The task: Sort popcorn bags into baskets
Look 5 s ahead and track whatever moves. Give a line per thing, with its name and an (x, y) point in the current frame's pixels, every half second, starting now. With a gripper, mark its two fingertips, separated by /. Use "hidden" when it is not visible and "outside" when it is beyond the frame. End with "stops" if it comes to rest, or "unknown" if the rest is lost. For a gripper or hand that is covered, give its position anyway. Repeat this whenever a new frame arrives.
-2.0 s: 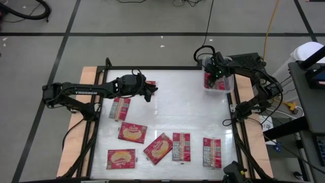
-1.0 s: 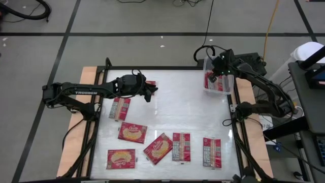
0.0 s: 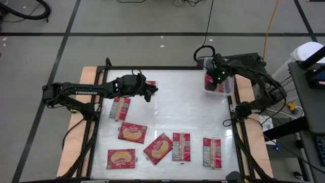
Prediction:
robot's right gripper: (208, 87)/(212, 82) (209, 86)/(214, 82) (207, 87)/(213, 82) (210, 85)/(210, 84) (213, 84)/(213, 84) (214, 87)/(216, 85) (210, 80)/(212, 74) (209, 81)/(212, 75) (208, 83)/(212, 77) (208, 84)/(210, 82) (208, 79)/(208, 79)

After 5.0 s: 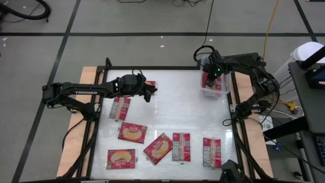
red popcorn bag: (212, 81) (212, 81) (211, 79) (204, 65) (197, 66) (190, 70) (183, 72) stops
robot's left gripper: (155, 87)/(157, 89) (155, 87)/(157, 89) (155, 87)/(157, 89) (156, 85)/(158, 87) (158, 74)/(160, 76) (162, 77)/(160, 75) (174, 79)/(171, 77) (188, 78)/(182, 78) (184, 72)/(184, 72) (178, 73)/(178, 73) (178, 80)/(178, 80)
robot's right gripper: (208, 79)/(208, 79) (209, 74)/(209, 74) (209, 67)/(209, 67) (211, 56)/(211, 56) (206, 53)/(206, 53) (197, 56)/(197, 56) (192, 57)/(192, 57) stops

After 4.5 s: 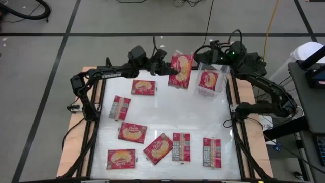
red popcorn bag: (181, 70) (183, 71) (185, 72) (186, 73) (187, 80) (187, 80) (186, 79) (186, 78) (192, 77) (201, 75) (209, 75)
robot's left gripper: (178, 73)/(178, 73) (178, 80)/(178, 80) (179, 74)/(180, 74) (184, 76)/(184, 77) (185, 82)/(185, 83) (184, 83)/(184, 83) (184, 83)/(184, 83) (182, 82)/(183, 83) (176, 77)/(179, 80) (171, 75)/(174, 77) (169, 71)/(171, 73)
robot's right gripper: (193, 56)/(191, 56) (193, 55)/(191, 58) (197, 52)/(195, 54) (200, 57)/(202, 56) (190, 72)/(192, 70) (192, 67)/(195, 64) (186, 74)/(188, 69) (190, 73)/(190, 72) (202, 67)/(202, 67) (214, 63)/(214, 63) (216, 69)/(216, 69)

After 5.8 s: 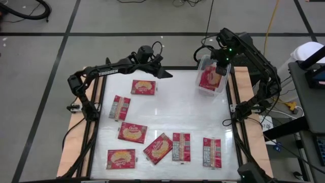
robot's left gripper: (170, 75)/(172, 77) (171, 77)/(173, 78) (171, 77)/(173, 78) (171, 79)/(173, 80) (174, 87)/(176, 89) (176, 91)/(177, 93) (176, 91)/(177, 94) (176, 92)/(176, 94) (167, 91)/(169, 93) (137, 88)/(142, 89) (132, 85)/(140, 86)
robot's right gripper: (217, 69)/(217, 69) (216, 74)/(216, 74) (215, 66)/(215, 65) (204, 83)/(205, 82) (203, 90)/(203, 89) (203, 92)/(203, 91) (213, 92)/(213, 92) (217, 91)/(217, 91) (210, 93)/(210, 93) (198, 82)/(198, 82) (196, 75)/(196, 75)

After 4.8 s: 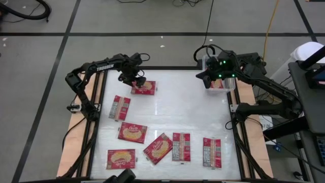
red popcorn bag: (144, 87) (144, 87) (147, 89) (152, 93) (156, 98) (159, 100) (159, 100) (159, 101) (159, 102) (167, 95) (179, 85)
robot's left gripper: (132, 87)/(140, 88) (130, 88)/(137, 89) (137, 88)/(139, 90) (144, 80)/(144, 80) (150, 88)/(150, 88) (154, 96)/(154, 96) (154, 95)/(154, 95) (154, 94)/(154, 94) (155, 93)/(155, 93) (151, 82)/(155, 88) (145, 78)/(150, 84)
robot's right gripper: (196, 76)/(196, 76) (196, 75)/(196, 75) (195, 73)/(195, 73) (186, 70)/(186, 70) (172, 79)/(172, 79) (167, 86)/(168, 85) (162, 92)/(163, 87) (160, 97)/(160, 94) (161, 97)/(161, 96) (165, 96)/(165, 95) (178, 85)/(178, 85)

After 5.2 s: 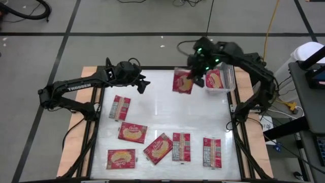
red popcorn bag: (183, 81) (204, 69) (213, 71) (217, 76) (216, 77) stops
red popcorn bag: (119, 108) (119, 108) (119, 108) (119, 108) (119, 108) (119, 108) (119, 108) (120, 108) (122, 106) (127, 104) (130, 103)
robot's left gripper: (146, 78)/(150, 83) (146, 78)/(150, 82) (146, 79)/(151, 84) (146, 80)/(151, 85) (147, 80)/(151, 85) (147, 80)/(151, 85) (132, 90)/(138, 93) (121, 105)/(128, 107) (124, 102)/(131, 104) (127, 100)/(133, 102) (116, 108)/(123, 112)
robot's right gripper: (187, 78)/(187, 78) (208, 64)/(208, 64) (220, 60)/(220, 60) (221, 75)/(221, 75) (218, 77)/(218, 76) (216, 68)/(218, 63) (208, 68)/(212, 63) (195, 72)/(199, 68) (191, 74)/(195, 70) (189, 75)/(193, 71) (189, 76)/(192, 72)

